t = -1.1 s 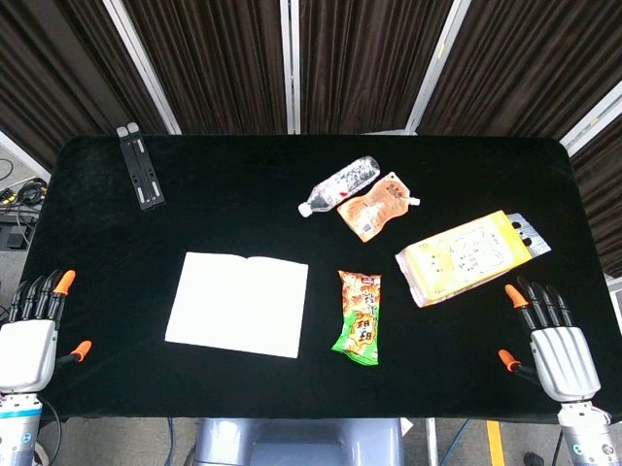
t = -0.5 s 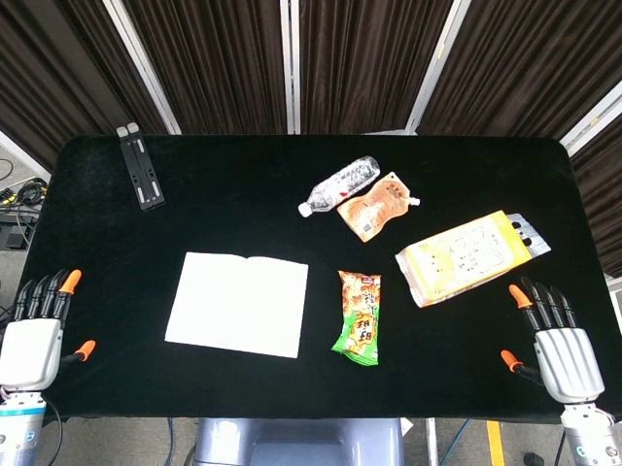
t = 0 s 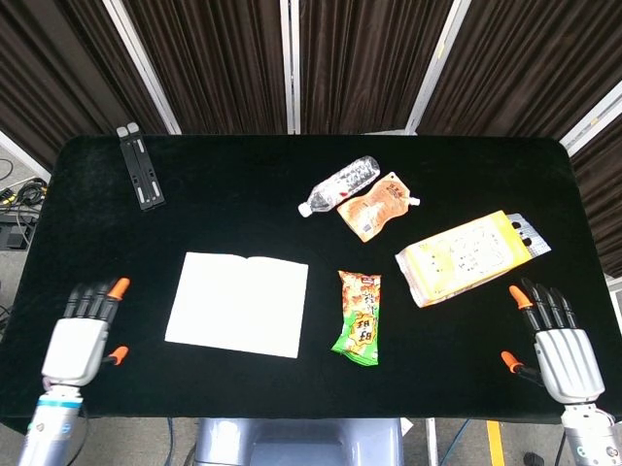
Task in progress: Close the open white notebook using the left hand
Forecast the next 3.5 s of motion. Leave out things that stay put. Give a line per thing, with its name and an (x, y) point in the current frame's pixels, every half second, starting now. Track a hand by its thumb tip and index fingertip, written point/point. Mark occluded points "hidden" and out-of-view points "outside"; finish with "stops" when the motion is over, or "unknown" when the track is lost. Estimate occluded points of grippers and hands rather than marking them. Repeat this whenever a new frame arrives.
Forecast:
white notebook: (238, 304) (238, 304) (238, 304) (239, 302) (240, 296) (253, 289) (265, 301) (265, 301)
left hand: (125, 349)/(126, 280) (163, 348)/(175, 287) (179, 345)/(193, 291) (184, 341)/(199, 289) (184, 329)/(199, 282) (203, 319)/(224, 274) (219, 323)/(240, 276) (134, 338)/(132, 271)

